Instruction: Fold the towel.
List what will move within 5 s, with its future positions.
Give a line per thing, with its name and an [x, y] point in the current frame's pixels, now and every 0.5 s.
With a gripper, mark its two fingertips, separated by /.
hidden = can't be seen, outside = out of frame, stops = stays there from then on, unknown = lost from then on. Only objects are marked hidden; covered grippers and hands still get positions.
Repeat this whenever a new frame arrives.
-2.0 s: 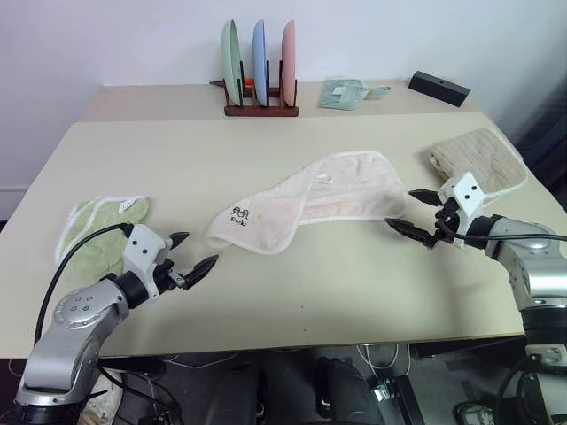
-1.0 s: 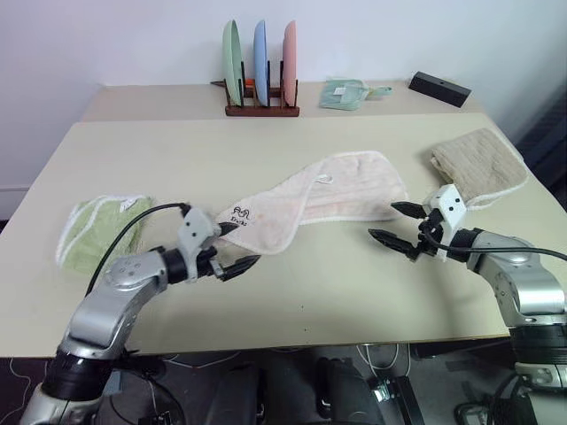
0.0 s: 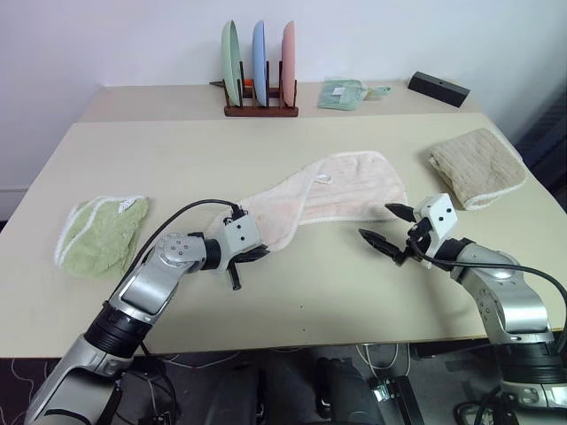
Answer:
pink towel with embroidered logo: [313, 200] [295, 215] [266, 249] [269, 243] [267, 244] [283, 226] [290, 171] [288, 89] [293, 220] [307, 254] [302, 224]
left gripper: [268, 248]/[270, 251] [231, 277]/[234, 282] [181, 320]/[183, 326] [200, 298]/[203, 304] [203, 306]/[206, 312] [205, 265]/[209, 269] [186, 184]/[189, 188] [159, 84]/[162, 89] [183, 260]/[188, 264] [183, 289]/[186, 293] [178, 248]/[182, 252]
right gripper: [384, 205]/[358, 229] [385, 212]/[361, 240] [380, 174]/[358, 209] [341, 163]/[338, 198] [330, 175]/[331, 183] [365, 168]/[367, 174] [397, 128]/[399, 134] [419, 55]/[420, 62] [415, 227]/[416, 231] [449, 285]/[450, 291] [432, 237]/[433, 242]

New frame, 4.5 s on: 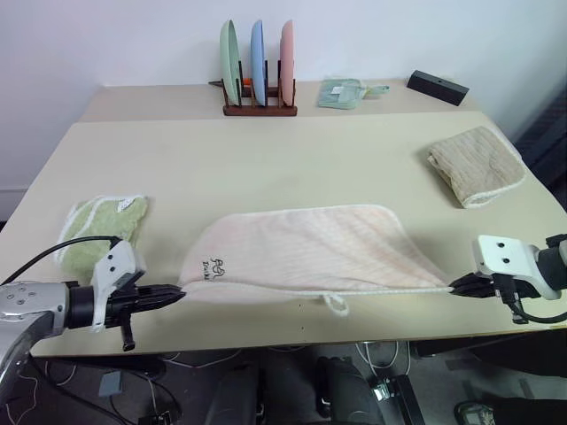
pink towel with embroidered logo: [307, 254] [302, 224] [297, 193] [306, 247] [320, 259] [318, 249] [316, 237] [312, 228] stops
left gripper: [183, 289]/[186, 293] [178, 248]/[182, 252] [173, 207]/[177, 211] [189, 284]/[192, 289] [225, 299]/[229, 305] [215, 275]/[219, 280] [205, 245]/[209, 249] [196, 222]/[199, 225] [227, 225]/[234, 238] [259, 228]/[268, 251] [286, 228]/[296, 260]
right gripper: [449, 285]/[450, 291] [432, 237]/[433, 242] [415, 189]/[416, 192] [436, 274]/[437, 281] [459, 290]/[460, 296] [447, 257]/[448, 263] [431, 221]/[432, 226] [416, 189]/[417, 193] [408, 204]/[407, 206] [399, 220]/[396, 220] [397, 230]/[392, 225]

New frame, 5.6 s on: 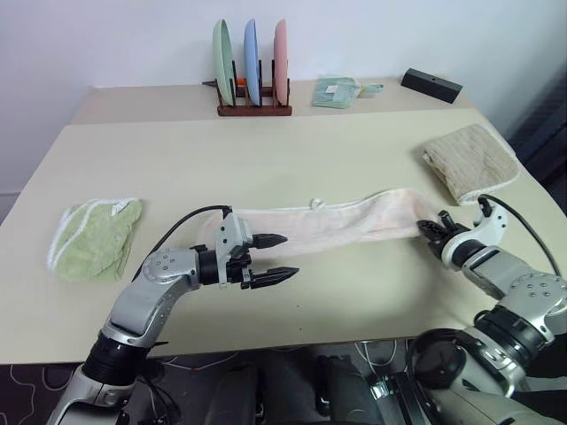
pink towel with embroidered logo: [319, 227] [351, 225] [322, 231] [322, 232] [320, 233] [319, 234] [319, 234] [316, 233] [316, 231] [325, 227] [338, 232]
left gripper: [288, 239]/[299, 269] [285, 239]/[297, 269] [285, 237]/[297, 267] [283, 238]/[296, 267] [269, 245]/[290, 267] [256, 252]/[284, 268] [246, 248]/[265, 247] [242, 237]/[246, 235] [264, 230]/[268, 230] [350, 215]/[354, 219] [352, 215]/[356, 218]
right gripper: [419, 225]/[416, 221] [440, 220]/[438, 219] [360, 238]/[355, 245] [349, 229]/[338, 255] [353, 222]/[341, 243] [356, 214]/[344, 231] [361, 186]/[342, 213] [359, 195]/[342, 225] [370, 213]/[354, 242] [400, 208]/[381, 233] [397, 200]/[382, 218]

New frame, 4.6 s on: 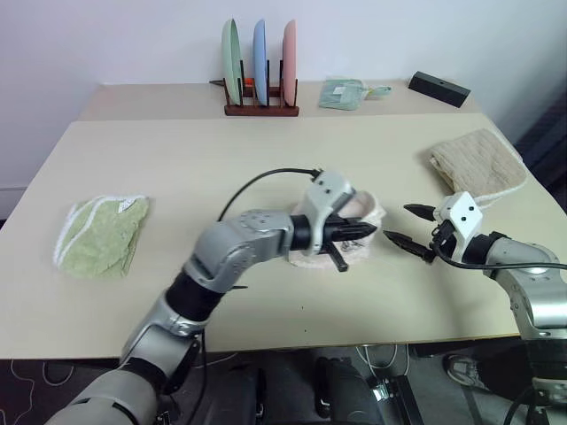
pink towel with embroidered logo: [336, 229] [339, 232] [341, 235] [343, 237] [343, 237] [344, 238] [350, 239] [282, 193] [150, 157] [112, 206] [111, 208]
left gripper: [372, 225]/[377, 228] [347, 212]/[351, 215] [322, 199]/[326, 202] [309, 206]/[313, 209] [305, 224]/[312, 228] [295, 206]/[308, 207] [319, 233]/[324, 231] [255, 193]/[258, 192] [130, 167]/[133, 164] [99, 219]/[104, 218] [139, 209]/[156, 215]
right gripper: [403, 206]/[383, 231] [396, 198]/[382, 215] [389, 191]/[382, 199] [371, 201]/[368, 205] [349, 224]/[343, 233] [368, 210]/[353, 240] [381, 233]/[366, 268] [396, 234]/[380, 269] [394, 222]/[379, 257] [385, 216]/[371, 251] [394, 211]/[376, 243]

